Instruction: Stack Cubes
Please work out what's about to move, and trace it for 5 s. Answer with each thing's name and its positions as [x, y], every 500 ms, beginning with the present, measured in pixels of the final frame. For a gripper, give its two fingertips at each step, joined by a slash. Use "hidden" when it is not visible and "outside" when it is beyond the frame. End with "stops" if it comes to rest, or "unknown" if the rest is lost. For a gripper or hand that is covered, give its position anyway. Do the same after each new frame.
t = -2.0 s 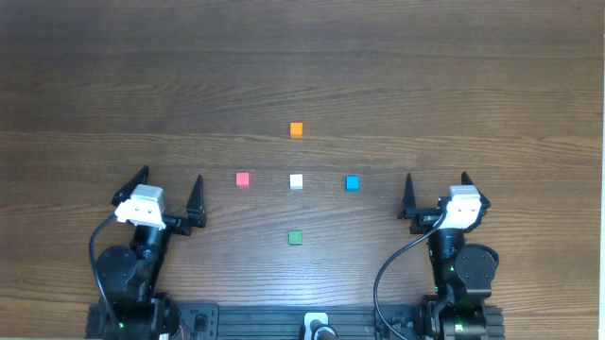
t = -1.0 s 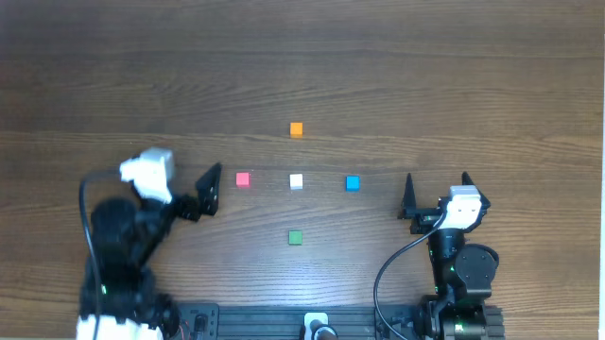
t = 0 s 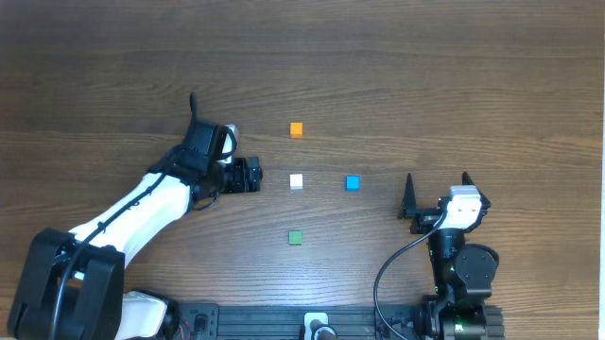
robot's left gripper: [225, 178]/[260, 176] [230, 174]/[266, 173] [226, 180]/[263, 179] [227, 181]/[260, 181] [232, 183]/[252, 183] [240, 182]/[252, 182] [242, 182]/[251, 181] [274, 164]/[283, 163] [289, 176]/[298, 175] [291, 180]/[300, 179] [291, 181]/[301, 180]

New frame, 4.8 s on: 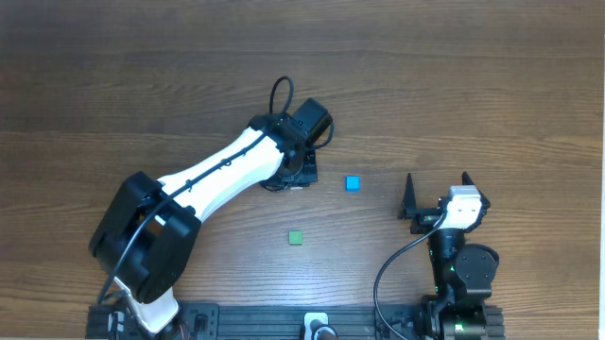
robot's left gripper: [291, 180]/[300, 180] [292, 180]/[302, 179] [292, 181]/[302, 180] [292, 181]/[302, 180] [288, 182]/[304, 181] [284, 156]/[320, 152] [280, 131]/[313, 127] [283, 133]/[311, 131] [288, 134]/[306, 133] [292, 135]/[304, 134] [293, 134]/[302, 134]

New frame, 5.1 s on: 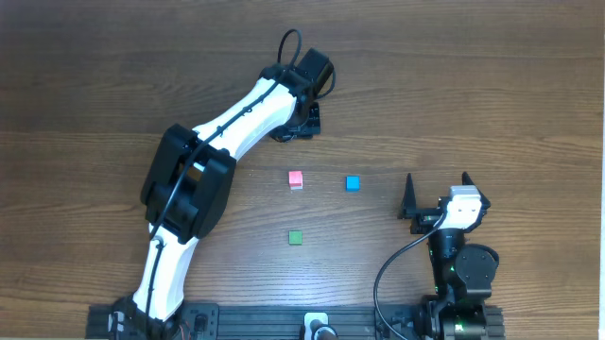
robot's left gripper: [293, 135]/[302, 135] [299, 139]/[309, 139] [296, 172]/[306, 171] [295, 171]/[305, 171] [295, 174]/[305, 173] [294, 176]/[304, 176] stops

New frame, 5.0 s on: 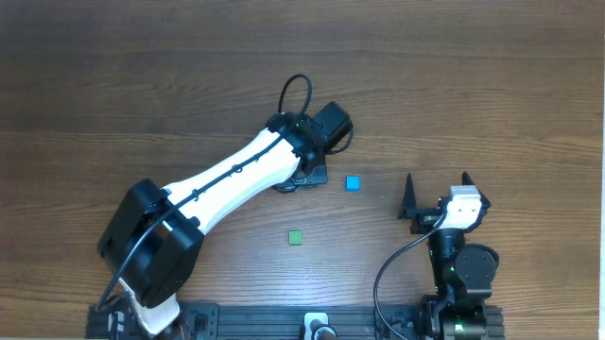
robot's left gripper: [293, 180]/[303, 179] [293, 180]/[303, 179] [292, 180]/[302, 178] [290, 180]/[303, 178] [279, 177]/[322, 170] [242, 133]/[286, 115] [92, 77]/[139, 51] [112, 162]/[163, 157] [148, 170]/[195, 175] stops

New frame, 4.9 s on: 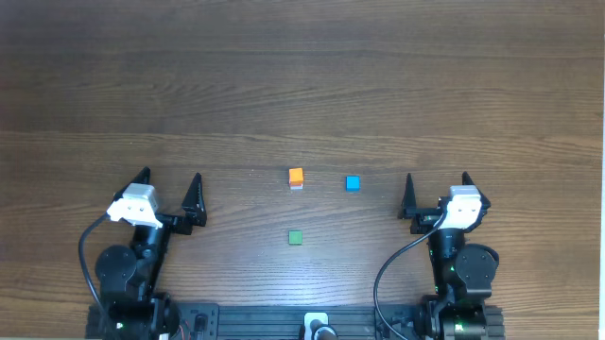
robot's right gripper: [410, 176]/[461, 175] [410, 176]/[461, 175] [399, 184]/[446, 180] [408, 190]/[455, 196] [345, 221]/[386, 218] [293, 228]/[337, 221] [280, 244]/[323, 236] [280, 247]/[324, 240] [282, 239]/[323, 236] [280, 240]/[320, 239] [286, 240]/[313, 239]

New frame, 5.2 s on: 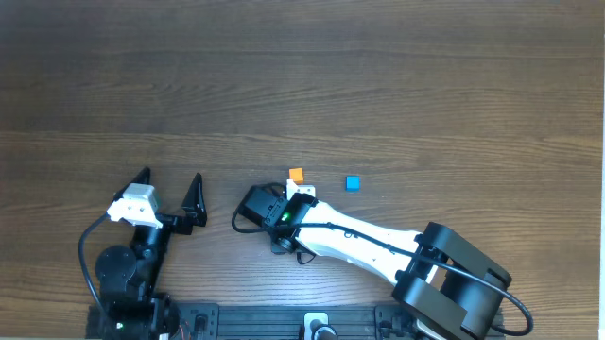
robot's right gripper: [288, 240]/[311, 239] [287, 241]/[307, 240] [292, 241]/[301, 240] [294, 240]/[299, 239] [291, 201]/[297, 200] [307, 175]/[313, 174] [300, 176]/[306, 175] [294, 177]/[301, 176] stops

